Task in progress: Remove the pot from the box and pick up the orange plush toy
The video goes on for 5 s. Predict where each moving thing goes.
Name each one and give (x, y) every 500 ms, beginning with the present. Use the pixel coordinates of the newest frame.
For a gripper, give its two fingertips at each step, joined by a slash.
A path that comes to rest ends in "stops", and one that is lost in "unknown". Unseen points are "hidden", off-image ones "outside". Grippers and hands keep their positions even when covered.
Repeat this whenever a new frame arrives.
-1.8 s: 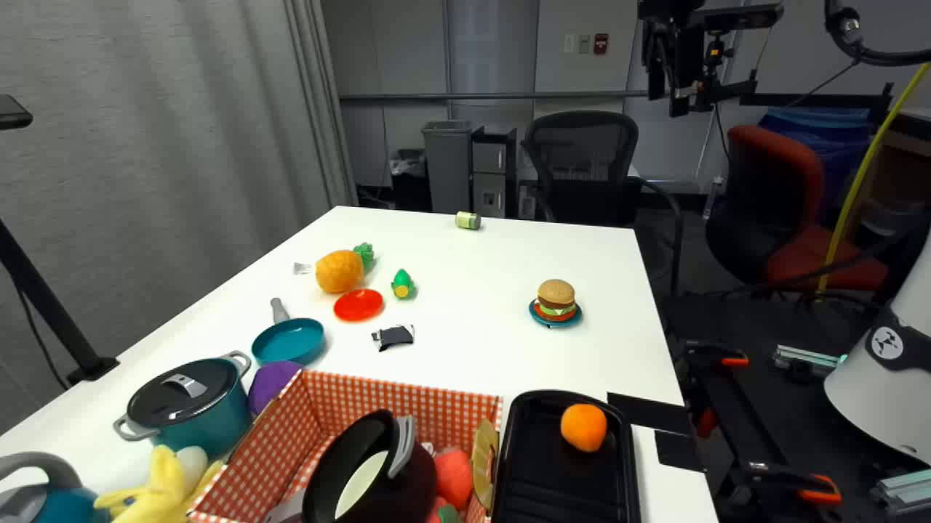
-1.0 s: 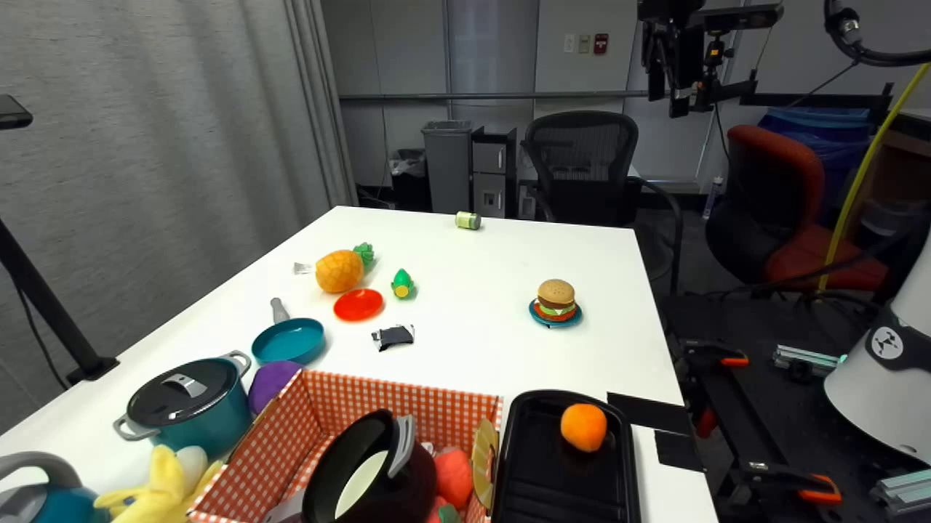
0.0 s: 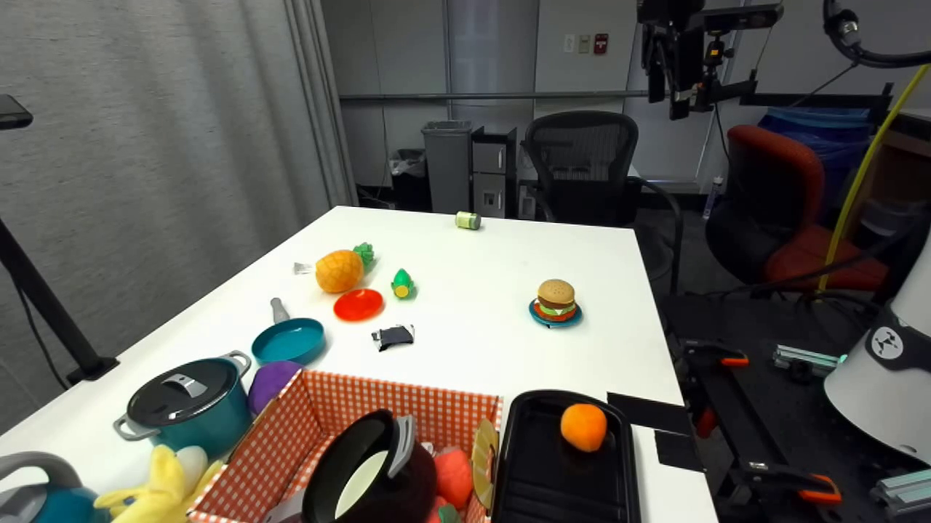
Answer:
black robot gripper: (679, 118)/(656, 102) (669, 77)/(643, 61) outside (452, 61)/(468, 20) (394, 95)/(414, 60) (343, 107)/(377, 73) (335, 134)/(373, 92) (355, 242)/(382, 184) (357, 325)/(381, 253) (343, 365)/(370, 288) (317, 386)/(358, 313)

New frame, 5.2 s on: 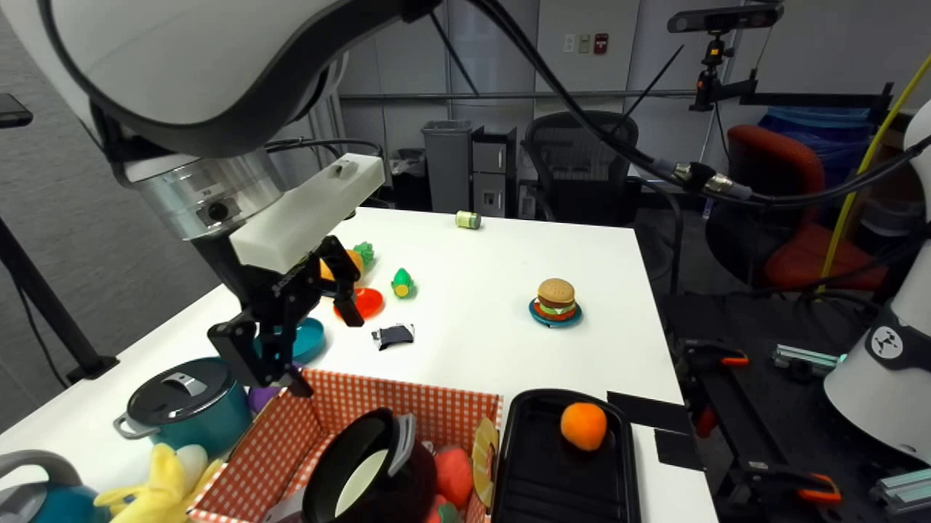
black pot with grey handles: (368, 475) (368, 475) (368, 475) (368, 475) (368, 475) (370, 473) (374, 467) (377, 462) (380, 458) stops
red checkered box: (361, 468) (361, 468) (361, 468) (361, 468) (361, 468) (362, 466) (364, 462) (367, 458) (369, 454) (373, 451) (377, 450)
black robot gripper: (304, 394)/(355, 324) (310, 410)/(370, 340) (340, 420)/(400, 341) (346, 436)/(409, 360) (345, 451)/(412, 377) (341, 455)/(411, 387) (336, 447)/(405, 389) (335, 440)/(403, 389) (340, 440)/(406, 390) (354, 439)/(407, 394) (374, 431)/(403, 398)

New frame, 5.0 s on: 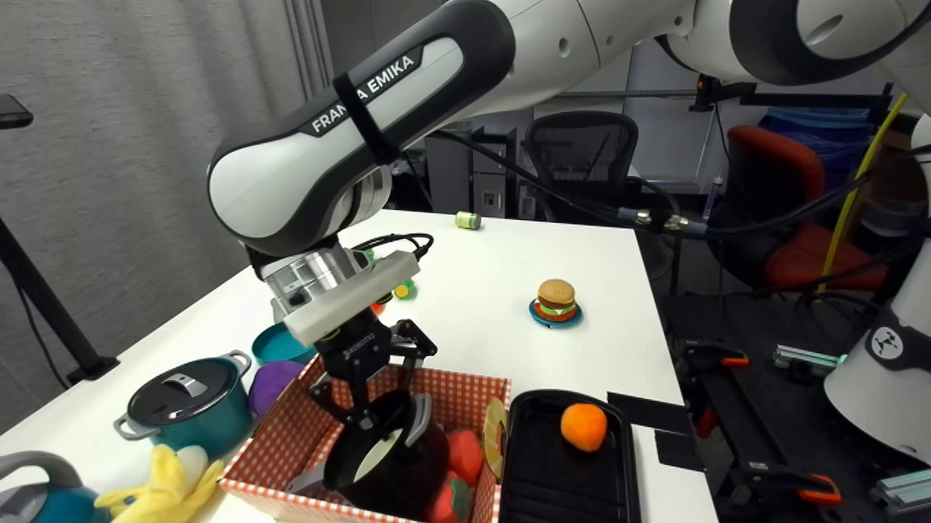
black pot with grey handles: (386, 455) (386, 453) (386, 453) (386, 453) (386, 453) (380, 455) (338, 421) (297, 387) (329, 353) (368, 318) (406, 283)
red checkered box: (377, 450) (377, 450) (377, 450) (377, 450) (377, 450) (376, 450) (360, 437) (344, 424) stops
black robot gripper: (374, 431)/(403, 398) (367, 422)/(417, 388) (349, 417)/(413, 363) (354, 428)/(414, 377) (358, 440)/(414, 390) (370, 426)/(395, 397) (348, 383)/(367, 365) (327, 340)/(339, 332) (362, 314)/(372, 308) (400, 289)/(408, 285) (438, 264)/(445, 261)

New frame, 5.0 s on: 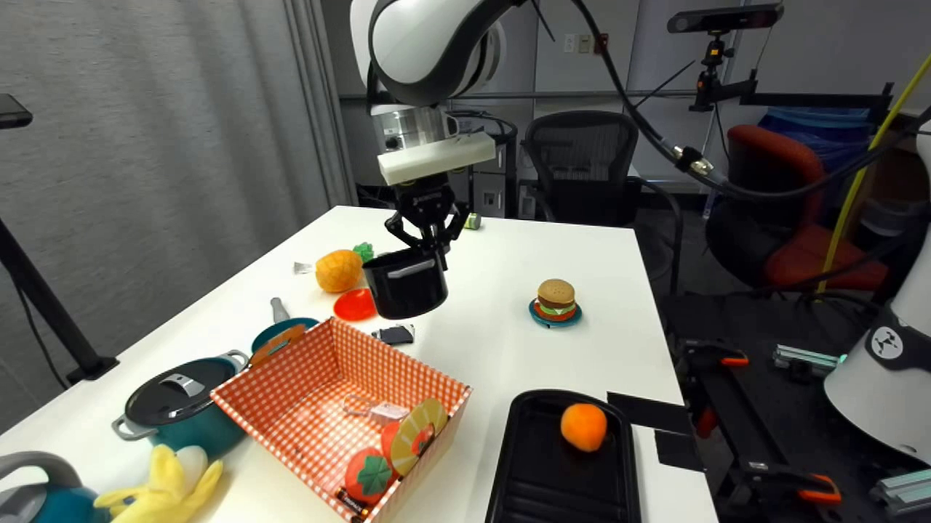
black pot with grey handles: (406, 283) (442, 292) (465, 305) (474, 320) (483, 331) stops
black robot gripper: (438, 264)/(445, 261) (469, 274)/(477, 271) (490, 288)/(498, 285) (488, 300)/(502, 294) (474, 310)/(510, 292) (463, 313)/(514, 283) (467, 313)/(516, 281) (479, 323)/(523, 285) (498, 344)/(536, 298) (508, 374)/(546, 324) (509, 411)/(553, 361)

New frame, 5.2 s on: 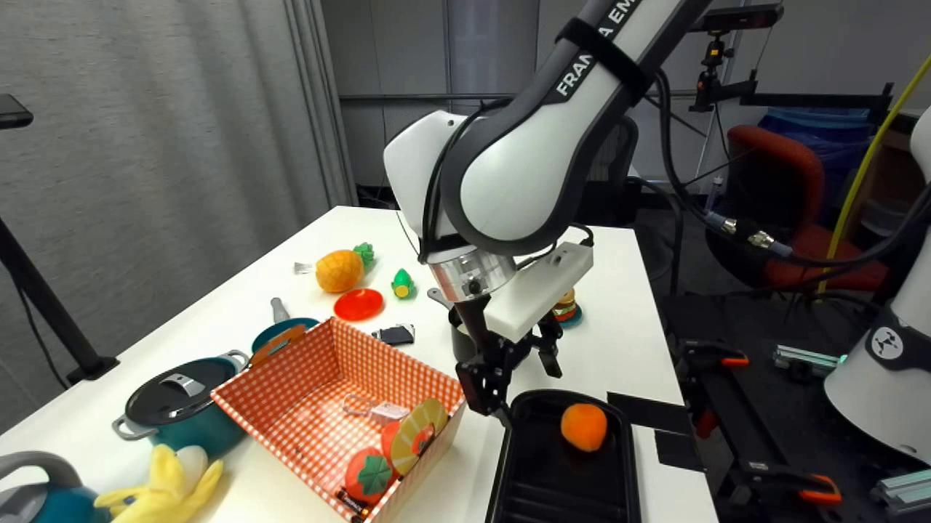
round orange plush toy: (583, 427) (583, 427) (589, 429) (596, 430) (583, 433) (593, 429) (593, 439) (565, 487) (569, 507) stops
black robot gripper: (509, 426)/(556, 376) (525, 454)/(578, 402) (551, 463)/(599, 413) (560, 464)/(613, 418) (560, 453)/(614, 414) (571, 436)/(616, 408) (590, 418)/(612, 406) (594, 415)/(607, 408) (550, 418)/(581, 398) (502, 437)/(552, 393) (495, 471)/(552, 413)

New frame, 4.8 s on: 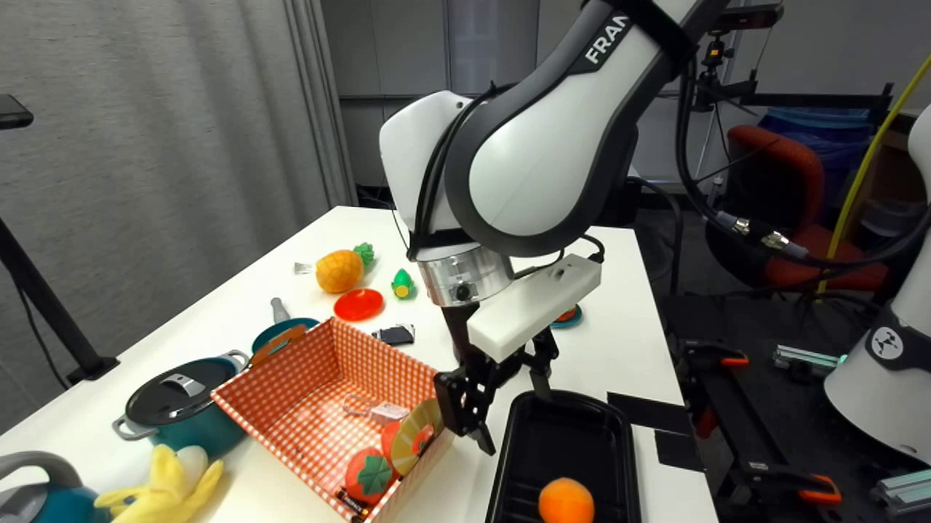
round orange plush toy: (566, 504) (566, 504) (566, 504) (566, 504) (566, 504) (566, 504) (566, 504) (567, 505) (577, 522) stops
black robot gripper: (490, 453)/(544, 398) (503, 494)/(563, 431) (519, 515)/(578, 449) (531, 522)/(590, 466) (532, 522)/(591, 463) (526, 522)/(584, 457) (522, 522)/(578, 463) (522, 522)/(570, 480) (540, 519)/(554, 502) (541, 509)/(549, 498) (532, 481)/(541, 472)

